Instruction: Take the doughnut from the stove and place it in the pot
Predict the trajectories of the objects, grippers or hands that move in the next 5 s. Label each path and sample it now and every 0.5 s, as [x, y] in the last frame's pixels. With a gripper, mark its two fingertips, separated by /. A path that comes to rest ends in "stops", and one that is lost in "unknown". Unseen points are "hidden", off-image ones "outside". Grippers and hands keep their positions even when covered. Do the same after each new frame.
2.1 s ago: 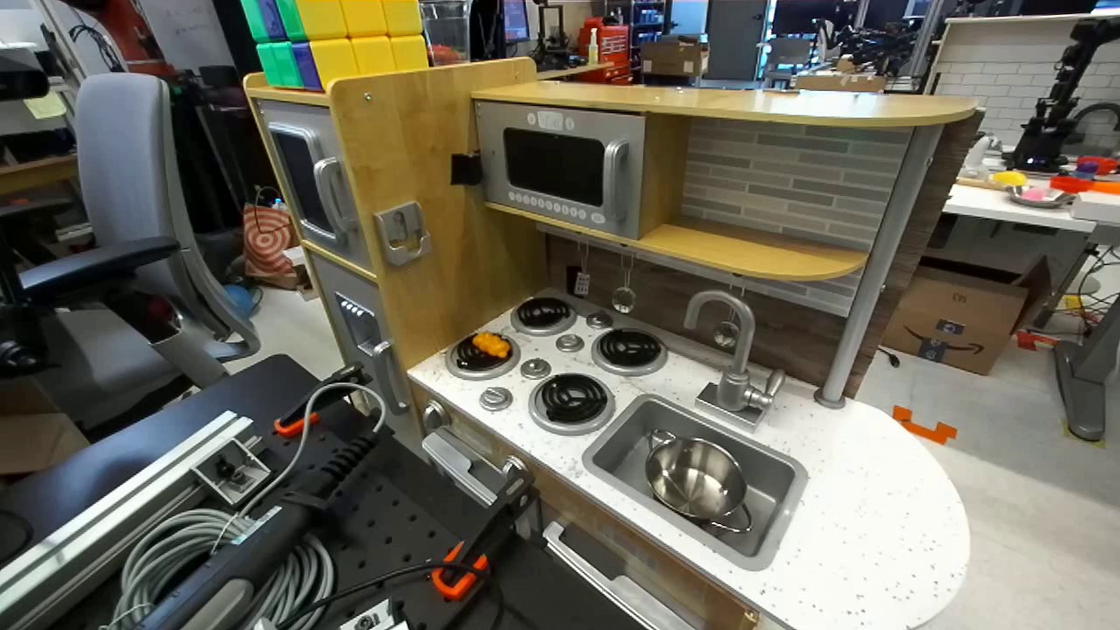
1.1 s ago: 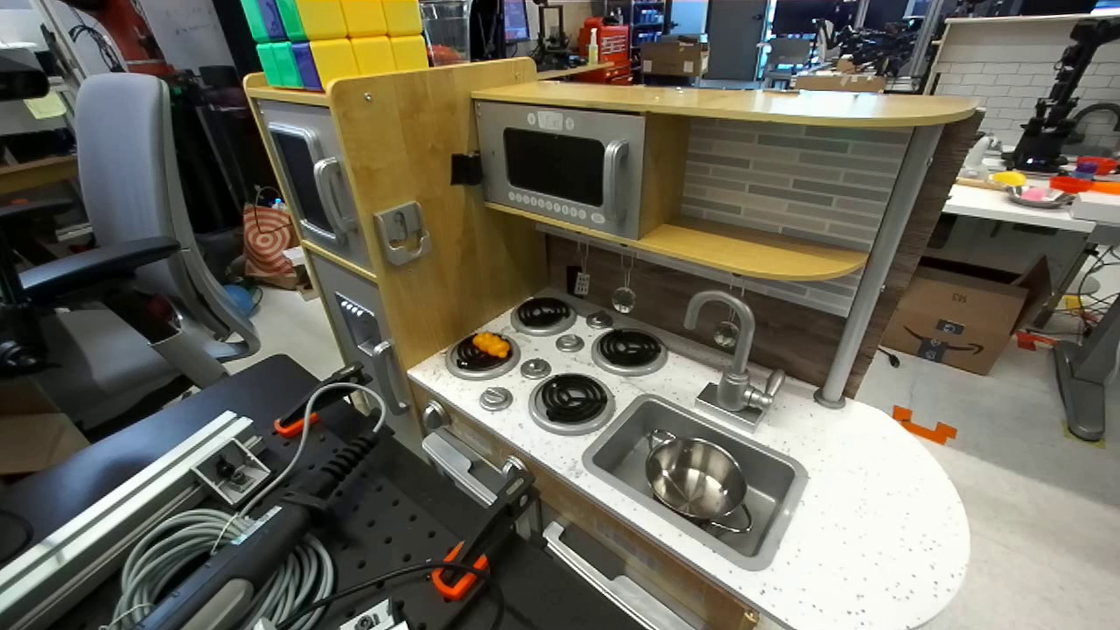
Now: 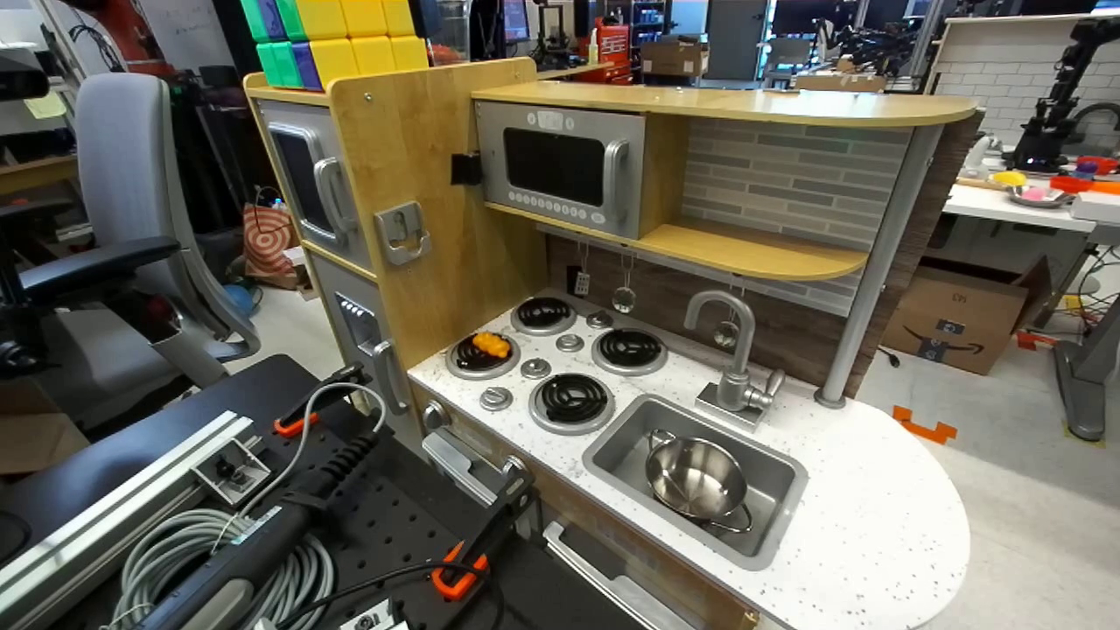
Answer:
gripper: [585, 33]/[439, 35] [542, 113]/[403, 103] [544, 145]/[419, 143] [500, 195]/[413, 221] [483, 271]/[404, 294] [477, 278]/[400, 296] [523, 277]/[460, 299] [490, 312]/[439, 330] [486, 323]/[436, 342] [511, 329]/[457, 349] [515, 323]/[468, 349]

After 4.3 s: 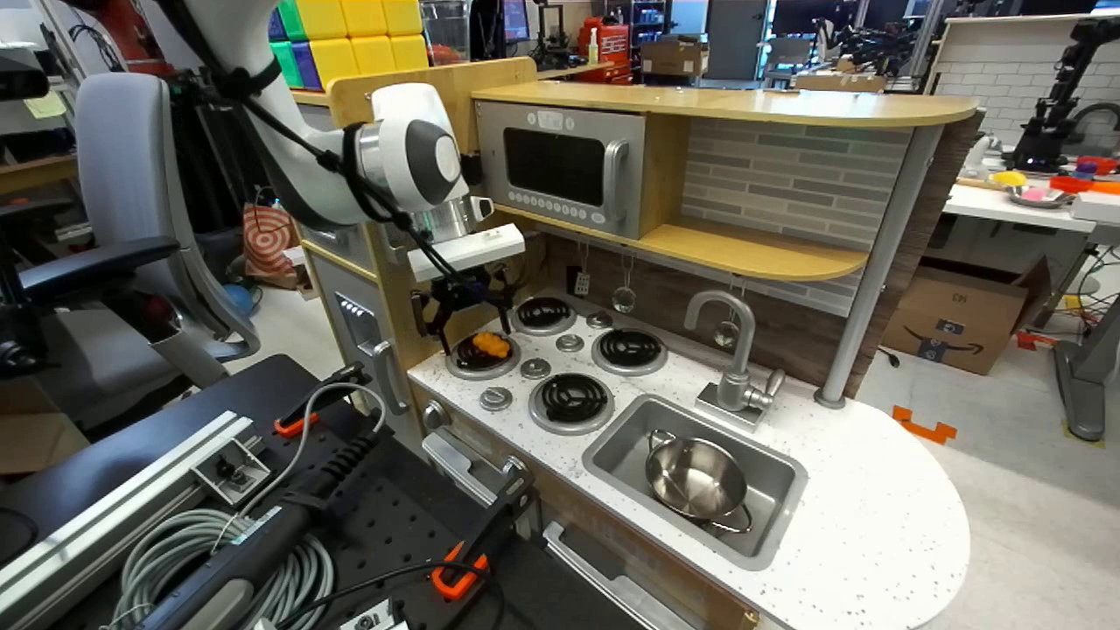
orange toy doughnut: [492, 345] [492, 345] [492, 345] [492, 345] [503, 344] [520, 345] [601, 386] [657, 428] [674, 439] [695, 439] [698, 454]
gripper: [506, 331]/[452, 351] [508, 331]/[456, 352] [519, 317]/[479, 345] [510, 335]/[477, 360] [511, 339]/[498, 348] [529, 359]/[525, 361] [620, 396]/[615, 399] [666, 445]/[660, 447] [688, 461]/[682, 461] [714, 457]/[708, 457] [697, 476]/[690, 476]

